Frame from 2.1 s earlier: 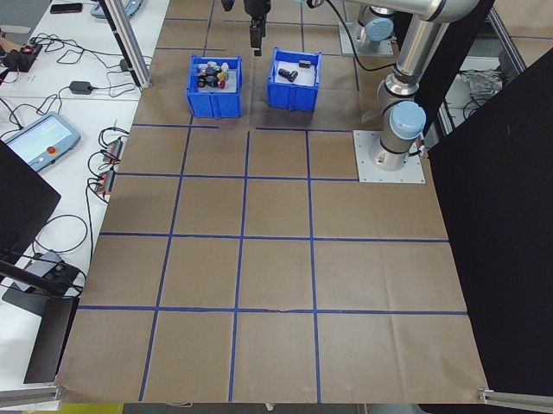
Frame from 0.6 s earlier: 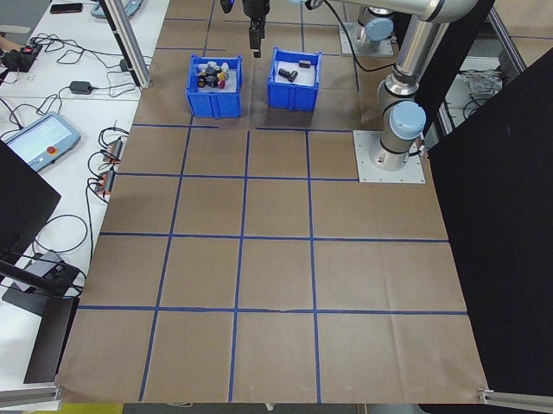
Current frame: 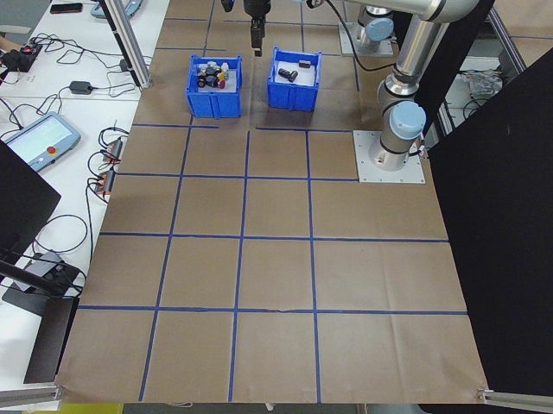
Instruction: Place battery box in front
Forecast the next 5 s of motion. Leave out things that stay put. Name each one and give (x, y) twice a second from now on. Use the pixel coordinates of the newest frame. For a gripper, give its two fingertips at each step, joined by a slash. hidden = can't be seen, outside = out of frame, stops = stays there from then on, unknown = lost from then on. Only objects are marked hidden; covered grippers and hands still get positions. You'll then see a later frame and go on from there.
blue bin with colored buttons: (214, 86) (214, 86) (214, 86) (214, 86) (214, 86) (214, 86) (214, 86) (213, 86) (210, 80) (207, 61) (206, 29)
left gripper: outside outside outside (217, 41)/(239, 48) (220, 55)/(242, 60) (222, 69)/(246, 72) (226, 80)/(247, 82) (231, 81)/(240, 81) (230, 75)/(237, 75) (229, 56)/(235, 57) (228, 24)/(234, 25)
right gripper: (257, 47)/(258, 56) (270, 46)/(278, 56) (283, 45)/(299, 55) (295, 47)/(316, 56) (303, 54)/(326, 61) (311, 62)/(336, 65) (317, 68)/(340, 68) (314, 69)/(328, 70) (313, 71)/(324, 71) stops

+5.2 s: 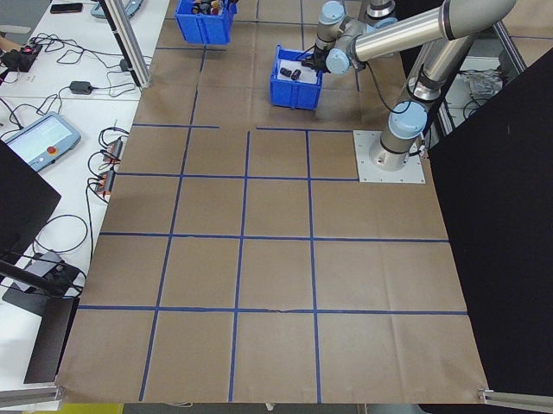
blue bin with colored buttons: (206, 15) (226, 4) (235, 3) (243, 2) (248, 2) (249, 3) (251, 4) (253, 6) (262, 14) (271, 21) (279, 29)
blue bin with black batteries: (296, 78) (286, 75) (261, 78) (233, 83) (217, 82) (215, 75) stops
left gripper: (228, 10)/(234, 11) outside outside outside outside outside outside outside outside outside (298, 23)/(303, 23)
right gripper: (315, 75)/(321, 76) (308, 73)/(314, 74) (282, 77)/(288, 78) (254, 82)/(260, 83) (237, 81)/(244, 82) (235, 73)/(241, 74) (232, 67)/(240, 68) (230, 64)/(246, 67) (242, 63)/(256, 70) (253, 62)/(266, 73) (263, 60)/(275, 76)

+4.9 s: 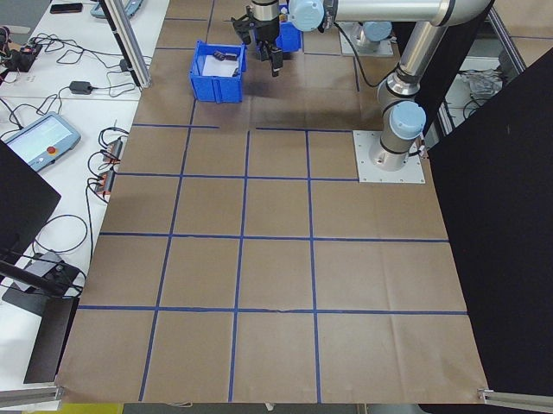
blue bin with colored buttons: (278, 28) (283, 39) (287, 50) (286, 56) (284, 62) (286, 66) (287, 69) stops
left gripper: (297, 22)/(302, 22) (302, 32)/(307, 32) (307, 42)/(312, 42) (306, 48)/(312, 48) (305, 54)/(311, 54) (305, 57)/(312, 57) (306, 60)/(314, 60) (302, 55)/(315, 56) (296, 46)/(315, 51) outside outside
right gripper: (263, 60)/(276, 76) (267, 59)/(273, 73) (270, 59)/(270, 70) (267, 58)/(266, 69) stops

